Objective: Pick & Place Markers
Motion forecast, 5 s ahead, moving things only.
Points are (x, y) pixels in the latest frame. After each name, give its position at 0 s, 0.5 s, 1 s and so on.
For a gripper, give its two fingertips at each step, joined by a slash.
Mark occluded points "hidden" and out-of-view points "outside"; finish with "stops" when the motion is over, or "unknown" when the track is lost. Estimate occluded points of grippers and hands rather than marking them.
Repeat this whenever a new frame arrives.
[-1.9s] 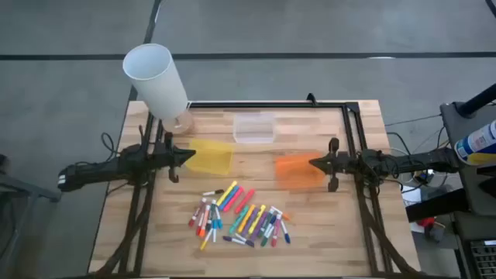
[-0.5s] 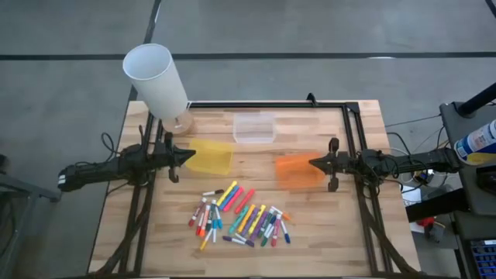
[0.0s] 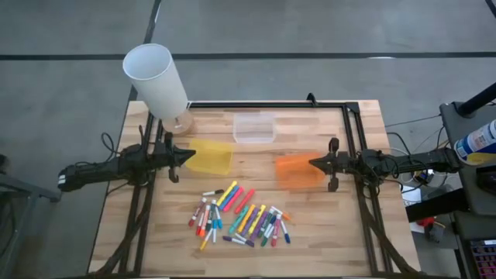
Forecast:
robot's right gripper: (309, 162)/(309, 162) (309, 162)/(309, 162) (309, 162)/(309, 162) (309, 162)/(309, 162) (309, 162)/(309, 162) (309, 162)/(309, 162) (309, 162)/(309, 162) (309, 162)/(309, 162) (309, 162)/(309, 162) (309, 160)/(309, 160) (316, 153)/(316, 153)

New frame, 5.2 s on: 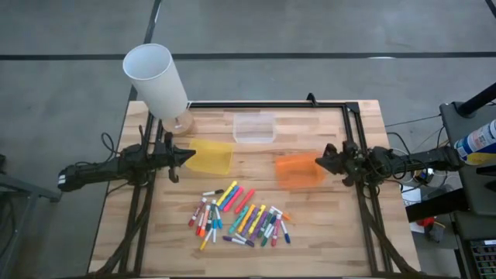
robot's right gripper: (313, 163)/(313, 163) (291, 181)/(291, 179) (290, 213)/(292, 208) (286, 221)/(289, 215) (286, 220)/(289, 214) (286, 218)/(287, 216) (287, 216)/(287, 215) (290, 209)/(290, 207) (302, 179)/(303, 178) (302, 167)/(303, 166) (310, 168)/(311, 167)

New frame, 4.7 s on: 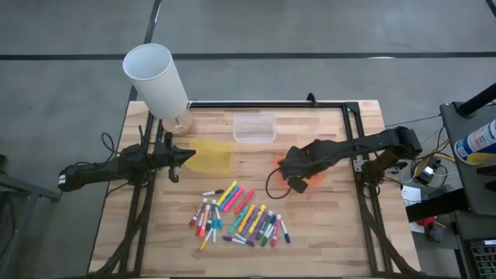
robot's right gripper: (305, 168)/(306, 167) (311, 169)/(312, 168) (309, 172)/(309, 171) (307, 171)/(308, 169) (304, 172)/(305, 167) (298, 186)/(301, 182) (283, 208)/(285, 206) (282, 227)/(285, 224) (283, 235)/(288, 229) (287, 235)/(290, 231) (295, 228)/(295, 227)

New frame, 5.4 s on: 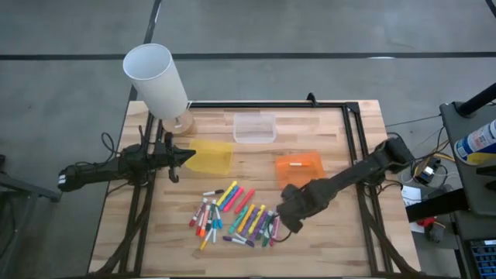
robot's right gripper: (301, 207)/(301, 206) (306, 178)/(307, 177) (300, 167)/(301, 166) (299, 173)/(300, 172) (300, 175)/(300, 175) (300, 176)/(302, 173) (299, 176)/(302, 171) (287, 181)/(288, 177) (275, 208)/(274, 204) (270, 221)/(267, 214) (270, 227)/(267, 219)

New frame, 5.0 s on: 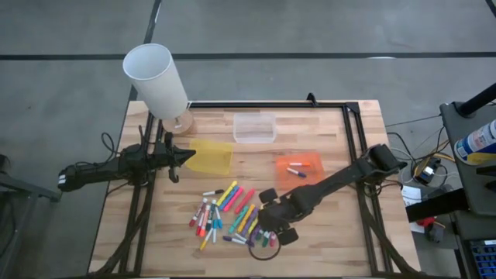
robot's right gripper: (270, 227)/(267, 219) (272, 229)/(269, 223) (272, 228)/(269, 223) (272, 226)/(270, 222) (276, 223)/(275, 220) (277, 214)/(276, 212) (288, 185)/(288, 183) (301, 169)/(302, 167) (305, 172)/(306, 169) (302, 171)/(303, 168) (300, 173)/(302, 166)

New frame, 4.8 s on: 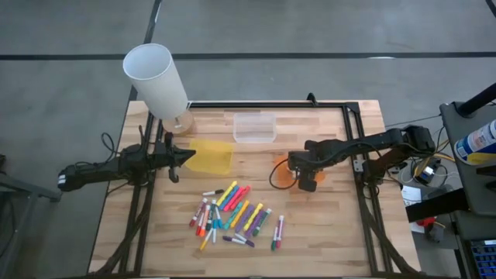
pink marker with white end: (280, 232) (280, 232) (280, 232) (280, 232) hidden hidden (298, 229) (307, 226) (316, 224) (325, 221) (331, 220)
robot's right gripper: (302, 172)/(303, 166) (284, 180)/(284, 172) (267, 213)/(265, 206) (273, 236)/(270, 231) (277, 240)/(274, 235) (278, 239)/(276, 234) (277, 231)/(277, 230) (277, 203)/(277, 202) (296, 169)/(296, 168) (300, 169)/(300, 168) (299, 172)/(299, 170)

